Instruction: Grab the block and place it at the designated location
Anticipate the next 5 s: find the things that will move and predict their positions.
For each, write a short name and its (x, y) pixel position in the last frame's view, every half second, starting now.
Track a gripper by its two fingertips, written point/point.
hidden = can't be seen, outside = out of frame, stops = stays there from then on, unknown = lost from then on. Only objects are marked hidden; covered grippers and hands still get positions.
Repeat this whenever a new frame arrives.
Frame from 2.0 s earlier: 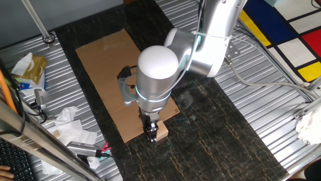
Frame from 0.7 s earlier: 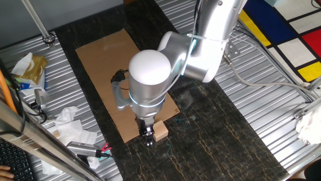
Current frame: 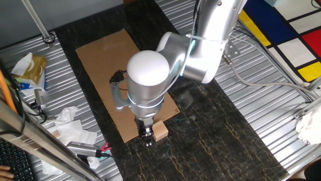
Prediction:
gripper: (146, 141)/(140, 123) (144, 140)/(140, 126) (143, 140)/(139, 127) (142, 142)/(138, 128) (140, 143)/(136, 129) (140, 143)/(136, 129) (139, 144)/(135, 130) stops

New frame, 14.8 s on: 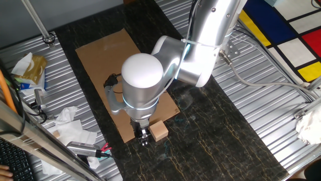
gripper: (141, 140)/(136, 127) (141, 140)/(136, 127) (141, 140)/(136, 127) (142, 140)/(137, 126) (143, 138)/(139, 125) (145, 139)/(141, 126) (149, 139)/(144, 126) (152, 140)/(147, 126) (154, 139)/(149, 126) (156, 140)/(151, 127) (157, 141)/(152, 128)

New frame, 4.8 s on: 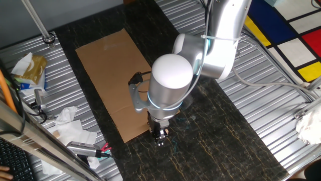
gripper: (157, 141)/(152, 127) (157, 142)/(152, 128) (158, 143)/(152, 126) (158, 143)/(152, 126) (158, 143)/(152, 126) (158, 143)/(152, 126) (164, 147)/(158, 129) (165, 151)/(159, 133) (165, 147)/(158, 129) stops

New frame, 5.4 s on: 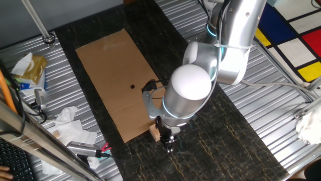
gripper: (165, 147)/(159, 129) (165, 147)/(158, 129) (165, 147)/(158, 129) (164, 145)/(157, 127) (162, 143)/(154, 125) (160, 142)/(153, 124) (159, 140)/(152, 124) stops

